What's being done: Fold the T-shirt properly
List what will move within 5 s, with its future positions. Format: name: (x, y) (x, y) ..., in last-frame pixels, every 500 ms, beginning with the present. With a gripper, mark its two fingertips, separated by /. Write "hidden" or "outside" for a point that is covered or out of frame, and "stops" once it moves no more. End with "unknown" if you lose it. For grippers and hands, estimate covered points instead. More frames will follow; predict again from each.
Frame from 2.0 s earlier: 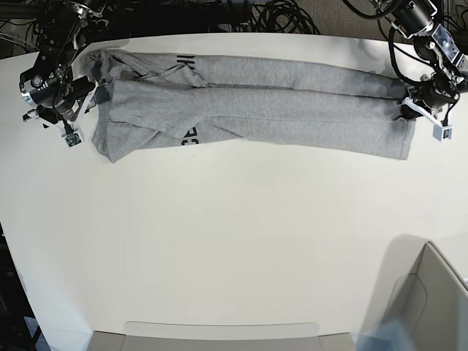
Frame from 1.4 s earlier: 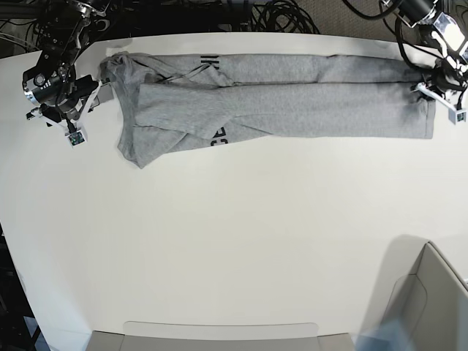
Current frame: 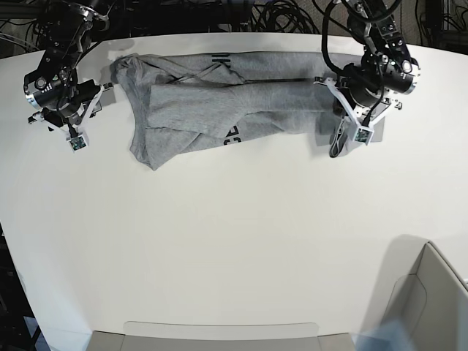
gray printed T-shirt: (241, 102) (240, 102) (235, 103) (237, 103) (240, 102) (238, 102) (236, 104) (228, 103) (222, 103) (232, 104) (255, 100)
robot's left gripper: (337, 104)/(334, 103) (332, 101)/(329, 99) (306, 92)/(304, 91) (324, 93)/(321, 92) (374, 101)/(372, 100) (346, 107)/(344, 106) (357, 135)/(355, 135) (337, 115)/(335, 114) (275, 90)/(273, 89) (306, 102)/(304, 101) (401, 107)/(398, 106)

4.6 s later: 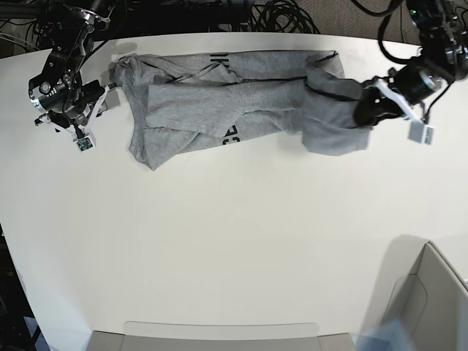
gray printed T-shirt: (234, 105) (260, 99) (287, 94) (281, 94) (274, 94) (269, 95) (267, 95) (264, 96) stops
robot's left gripper: (349, 111)/(347, 110) (406, 103)/(404, 102) (460, 89)/(457, 88) (436, 91)/(433, 90) (404, 81)/(401, 80) (379, 82)/(376, 82) (366, 82)/(363, 81) (351, 87)/(348, 86) (326, 80)/(323, 79) (332, 83)/(318, 77) (320, 84)/(308, 80)

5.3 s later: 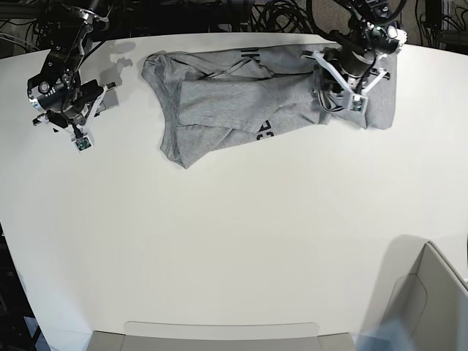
gray printed T-shirt: (262, 97) (262, 97) (262, 97) (262, 97) (262, 97) (262, 97) (262, 110) (263, 113) (263, 113) (263, 113) (257, 114)
robot's left gripper: (328, 84)/(319, 81) (372, 92)/(372, 92) (360, 93)/(360, 93) (333, 108)/(333, 108) (350, 125)/(350, 125) (369, 81)/(369, 81) (362, 123)/(361, 123) (386, 131)/(386, 131) (384, 124)/(384, 124) (385, 123)/(384, 123) (384, 118)/(384, 118)
robot's right gripper: (94, 112)/(77, 118) (98, 109)/(81, 116) (101, 110)/(84, 117) (100, 111)/(83, 118) (99, 114)/(82, 121) (103, 115)/(86, 122) (102, 123)/(84, 130) (135, 114)/(117, 119) (127, 104)/(113, 105) (179, 90)/(166, 94) (187, 103)/(174, 106)

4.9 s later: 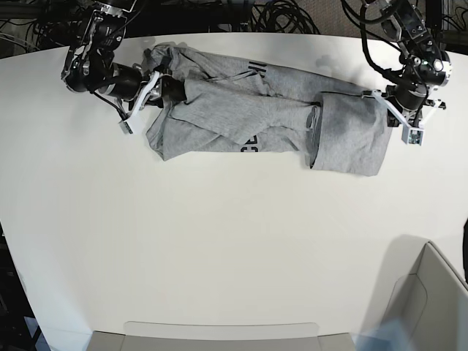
gray printed T-shirt: (263, 113) (236, 117) (210, 122) (207, 125) (224, 127) (244, 127) (253, 127) (260, 127) stops
robot's left gripper: (384, 118)/(384, 118) (383, 115)/(383, 115) (383, 115)/(383, 115) (382, 103)/(382, 103) (388, 97)/(388, 97) (388, 90)/(388, 90) (387, 89)/(387, 89) (387, 90)/(387, 90) (384, 83)/(383, 83) stops
robot's right gripper: (184, 96)/(171, 100) (201, 102)/(197, 103) (123, 125)/(121, 125) (123, 135)/(121, 136) (176, 143)/(174, 143) (231, 152)/(229, 152) (264, 154)/(262, 154) (289, 142)/(287, 143) (324, 127)/(308, 137) (332, 123)/(318, 136) (345, 124)/(338, 133)

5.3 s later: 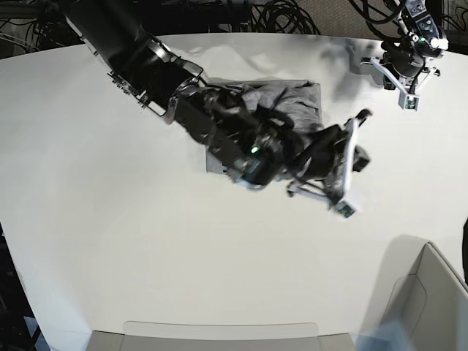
robot's left gripper: (382, 81)/(382, 81) (380, 83)/(380, 83) (376, 83)/(375, 83) (376, 84)/(376, 84) (376, 109)/(376, 109) (320, 137)/(320, 137) (278, 105)/(277, 105) (324, 79)/(324, 79) (251, 103)/(250, 102) (248, 100)/(248, 100) (292, 96)/(292, 96)
robot's right gripper: (368, 159)/(368, 159) (281, 113)/(280, 113) (265, 138)/(265, 138) (292, 171)/(292, 171) (303, 217)/(303, 217) (174, 165)/(174, 165) (171, 153)/(171, 153) (172, 152)/(172, 152) (176, 151)/(175, 151) (174, 148)/(173, 148) (176, 147)/(176, 147)

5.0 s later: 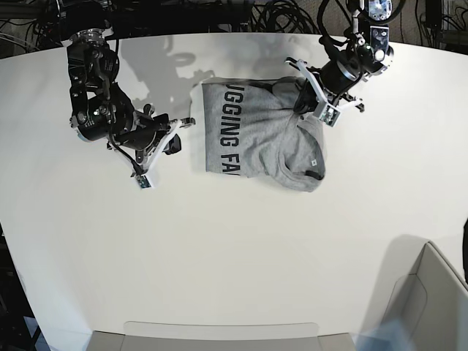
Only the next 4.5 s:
gray printed T-shirt: (265, 132) (265, 132) (266, 131) (268, 128) (269, 129) (282, 138) (290, 145) (286, 149) (284, 155) (317, 160)
robot's left gripper: (292, 98)/(292, 98) (312, 106)/(312, 106) (260, 107)/(259, 107) (320, 108)/(320, 108) (286, 118)/(285, 118) (262, 88)/(261, 88) (313, 136)/(313, 136) (303, 158)/(303, 158) (277, 125)/(277, 125) (354, 129)/(354, 129)
robot's right gripper: (176, 147)/(176, 147) (207, 131)/(207, 131) (219, 125)/(219, 125) (219, 124)/(219, 124) (225, 157)/(225, 157) (211, 149)/(211, 149) (245, 107)/(245, 107) (182, 156)/(182, 156) (157, 133)/(157, 133) (157, 133)/(157, 133)

